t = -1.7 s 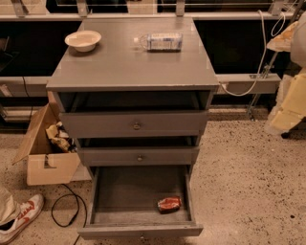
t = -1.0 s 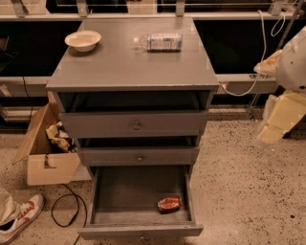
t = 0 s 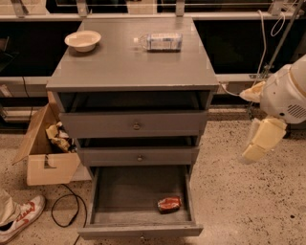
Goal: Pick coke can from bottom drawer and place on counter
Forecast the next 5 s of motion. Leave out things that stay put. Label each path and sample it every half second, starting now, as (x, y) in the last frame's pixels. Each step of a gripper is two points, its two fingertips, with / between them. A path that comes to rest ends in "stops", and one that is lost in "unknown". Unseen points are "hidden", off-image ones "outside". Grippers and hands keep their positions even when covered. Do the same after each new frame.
robot gripper with yellow fingers: (240, 95)/(243, 160) (224, 117)/(227, 176) (207, 140)/(210, 191) (201, 144)/(204, 193) (201, 150)/(202, 197) (199, 158)/(201, 202) (198, 166)/(199, 207) (194, 172)/(196, 210) (184, 175)/(188, 212) (178, 178)/(181, 213) (174, 180)/(175, 213)

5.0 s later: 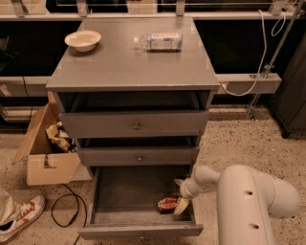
red coke can: (169, 204) (169, 204) (169, 204) (173, 200) (184, 190) (190, 180) (196, 169) (201, 157) (203, 140) (204, 123) (201, 107)
robot gripper with yellow fingers: (174, 180)/(175, 213) (172, 186)/(173, 213) (170, 190)/(170, 212) (172, 190)/(174, 208) (182, 182)/(186, 200) (188, 170)/(193, 189) (193, 159)/(199, 179) (197, 146)/(204, 167) (200, 129)/(207, 151) (200, 112)/(208, 135) (198, 95)/(205, 119)

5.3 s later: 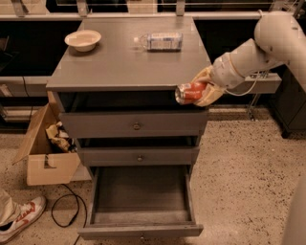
red coke can: (193, 92) (189, 57) (185, 35) (179, 32) (167, 44) (162, 55) (160, 60) (164, 59) (163, 59) (165, 57) (174, 58)
robot gripper with yellow fingers: (191, 82)/(196, 105) (189, 45)/(192, 70) (184, 22)/(185, 48) (179, 21)/(178, 45) (167, 34)/(164, 55) (162, 46)/(159, 65) (160, 51)/(156, 69) (163, 50)/(159, 68) (162, 51)/(158, 68) (164, 48)/(160, 66) (168, 41)/(163, 61)

